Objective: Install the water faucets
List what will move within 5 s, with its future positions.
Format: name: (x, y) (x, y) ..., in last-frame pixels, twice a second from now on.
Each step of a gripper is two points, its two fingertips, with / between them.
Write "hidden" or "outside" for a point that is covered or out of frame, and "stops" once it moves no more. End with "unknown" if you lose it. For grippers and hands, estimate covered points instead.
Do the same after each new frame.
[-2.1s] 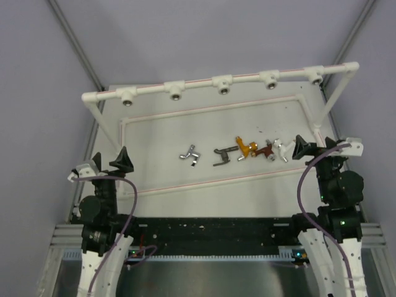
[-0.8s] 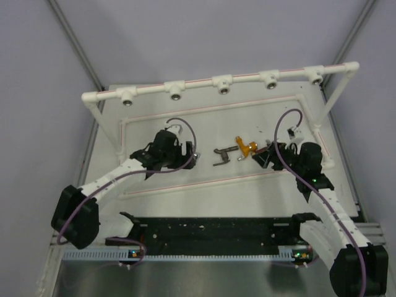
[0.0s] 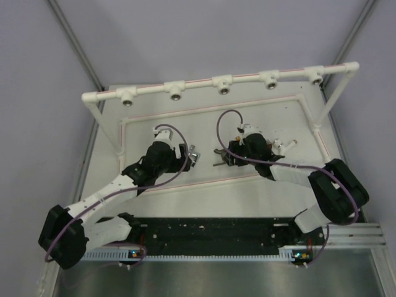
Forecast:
dark grey lever faucet: (225, 155) (225, 155) (222, 154) (215, 162) (205, 176) (202, 180) (197, 172) (191, 159) (194, 149) (202, 150) (208, 152)
robot's left gripper: (172, 162)/(191, 161) (168, 163)/(187, 162) (165, 163)/(184, 161) (177, 155)/(190, 154) (194, 158)/(202, 157) (202, 165)/(206, 165) (200, 160)/(202, 160) (179, 150)/(179, 148) (179, 136)/(179, 135) (194, 139)/(194, 138) (196, 138)/(195, 138)
robot's right gripper: (224, 158)/(233, 156) (219, 156)/(228, 153) (220, 158)/(225, 155) (210, 160)/(213, 154) (202, 185)/(203, 177) (201, 186)/(201, 179) (200, 182)/(202, 166) (216, 162)/(231, 144) (210, 163)/(219, 150) (200, 160)/(208, 148) (203, 153)/(206, 149)

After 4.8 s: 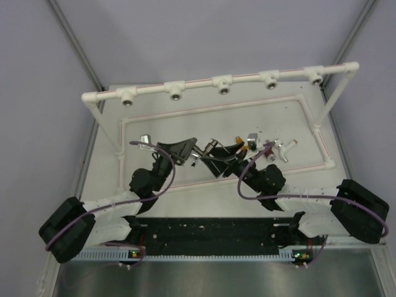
dark grey lever faucet: (207, 152) (210, 151) (213, 149) (215, 148) (213, 164) (213, 171) (214, 173) (216, 173) (216, 171) (215, 171) (238, 153)
robot's left gripper: (196, 139)/(195, 138) (198, 140)/(198, 139) (198, 138)/(197, 138) (184, 136)/(190, 144) (198, 157)/(203, 172) (204, 172)/(203, 185) (205, 176)/(205, 181) (207, 175)/(207, 180) (208, 174)/(208, 179) (207, 174)/(207, 179) (187, 131)/(200, 150)
robot's right gripper: (201, 156)/(207, 148) (199, 156)/(204, 149) (201, 153)/(203, 151) (211, 150)/(213, 146) (211, 170)/(211, 166) (211, 175)/(211, 171) (211, 181)/(210, 166) (208, 183)/(206, 166) (208, 181)/(206, 169) (208, 179)/(207, 171) (226, 161)/(229, 154)

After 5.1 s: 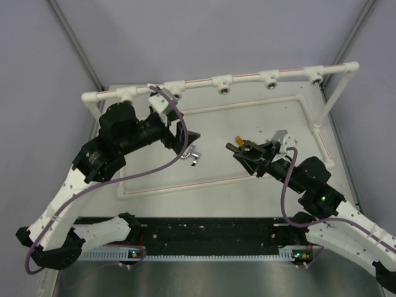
dark grey lever faucet: (243, 150) (267, 139) (299, 116) (313, 103) (322, 98) (311, 95) stops
white pipe frame with five sockets: (220, 122) (220, 122) (220, 120) (219, 120) (207, 125) (206, 126) (206, 126) (206, 126) (209, 127) stops
robot's left gripper: (183, 116)/(200, 134) (178, 74)/(194, 97) (188, 73)/(196, 93) (192, 77)/(195, 85) (177, 85)/(181, 93) (176, 86)/(180, 94) (174, 84)/(182, 97) (181, 83)/(190, 101) (189, 84)/(191, 92) stops
robot's right gripper: (234, 153)/(238, 147) (260, 139)/(266, 137) (292, 112)/(299, 112) (306, 99)/(313, 99) (315, 94)/(322, 93) (302, 93)/(309, 90) stops

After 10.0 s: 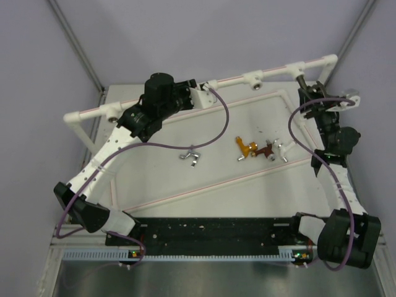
dark grey lever faucet: (308, 89) (310, 87) (311, 88) (310, 88) (304, 96) (309, 93) (306, 96) (296, 106) (276, 121) (253, 138) (250, 137)
robot's left gripper: (189, 85)/(191, 94) (188, 85)/(191, 94) (188, 86)/(191, 94) (188, 86)/(191, 95) (188, 87)/(191, 96) (188, 90)/(191, 99) (188, 90)/(191, 99) (188, 82)/(197, 103) (202, 101)/(206, 129) (236, 129)/(233, 149) (238, 135)/(236, 148)
robot's right gripper: (301, 88)/(308, 86) (304, 85)/(307, 86) (307, 84)/(306, 87) (306, 84)/(310, 86) (298, 92)/(306, 89) (303, 89)/(310, 84) (300, 90)/(307, 85) (292, 101)/(299, 95) (262, 124)/(265, 116) (242, 141)/(242, 132) (239, 139)/(240, 130)

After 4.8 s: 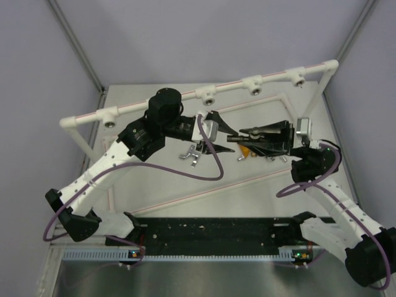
robot's left gripper: (238, 134)/(235, 150) (238, 136)/(237, 142) (237, 139)/(236, 146) stops
robot's right gripper: (239, 140)/(240, 131) (238, 140)/(239, 131) (239, 150)/(241, 132) (237, 152)/(241, 134) (239, 149)/(241, 135) (239, 149)/(240, 138) (240, 148)/(241, 139) stops

